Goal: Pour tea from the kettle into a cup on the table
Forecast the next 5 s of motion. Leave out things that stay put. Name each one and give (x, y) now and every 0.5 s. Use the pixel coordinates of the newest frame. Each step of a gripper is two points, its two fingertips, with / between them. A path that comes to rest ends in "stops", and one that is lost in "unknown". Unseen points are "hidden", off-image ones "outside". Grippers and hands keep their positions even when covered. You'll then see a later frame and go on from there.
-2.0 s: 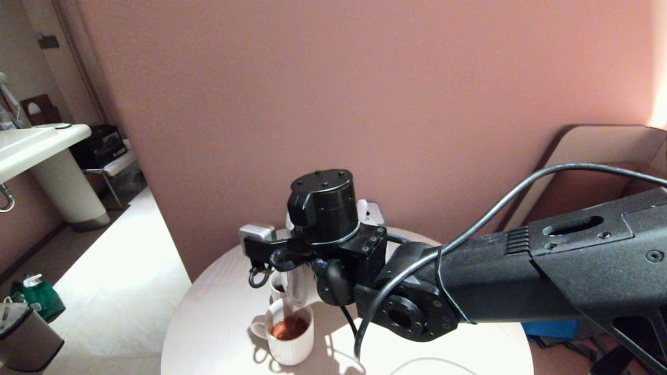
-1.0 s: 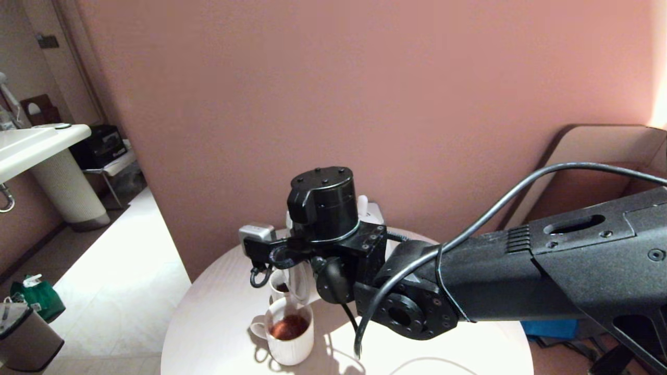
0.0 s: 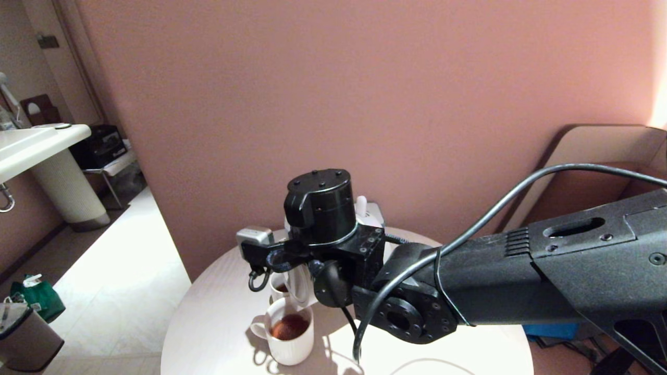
white kettle: (333, 266) (335, 267) (336, 269) (339, 271) (359, 269) (379, 264) (399, 243) (433, 246) (441, 257) (442, 269) (441, 280)
robot's right gripper: (310, 201)/(310, 194) (310, 202)/(309, 194) (312, 201)/(311, 193) (322, 211)/(322, 204) (363, 206)/(366, 199) (409, 209)/(416, 204) (449, 205)/(457, 204) (490, 223)/(498, 224) (500, 248)/(507, 249) (496, 268)/(503, 270) (493, 269)/(499, 270)

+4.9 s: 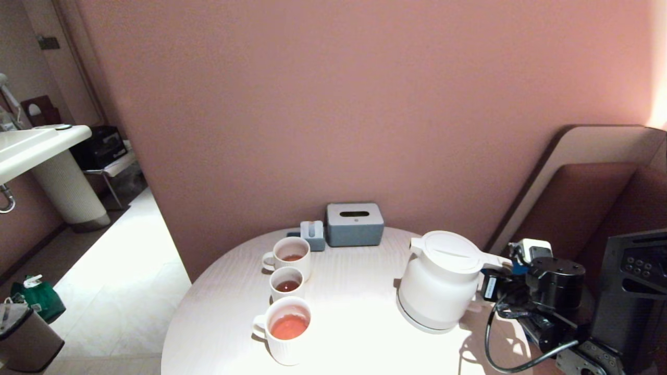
white kettle: (442, 280) (438, 281) (435, 282) (430, 281) (421, 282) stops
robot's right gripper: (493, 269)/(499, 270) (485, 279)/(492, 280) (480, 285)/(487, 285) (474, 277)/(481, 277) (458, 276)/(465, 275) (459, 273)/(466, 272) (465, 270)/(471, 270) stops

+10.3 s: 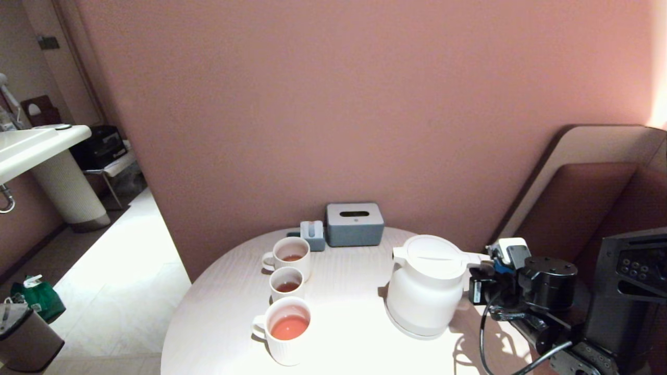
robot's right gripper: (475, 268)/(481, 268) (479, 269)/(486, 269) (480, 269)/(486, 269) (466, 259)/(472, 259) (458, 257)/(464, 256) (465, 268)/(471, 268) (466, 265)/(472, 264) (464, 262)/(470, 262) (464, 264)/(470, 263) (459, 266)/(476, 264) (453, 264)/(486, 262)

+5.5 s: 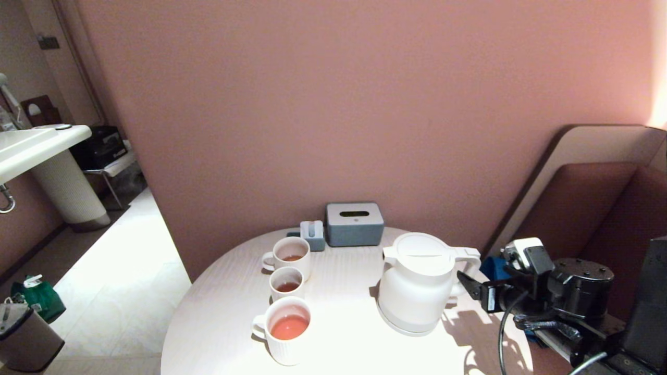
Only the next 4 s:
robot's right gripper: (463, 272)/(506, 266) (487, 279)/(538, 272) (532, 277)/(600, 272) outside outside outside outside stops

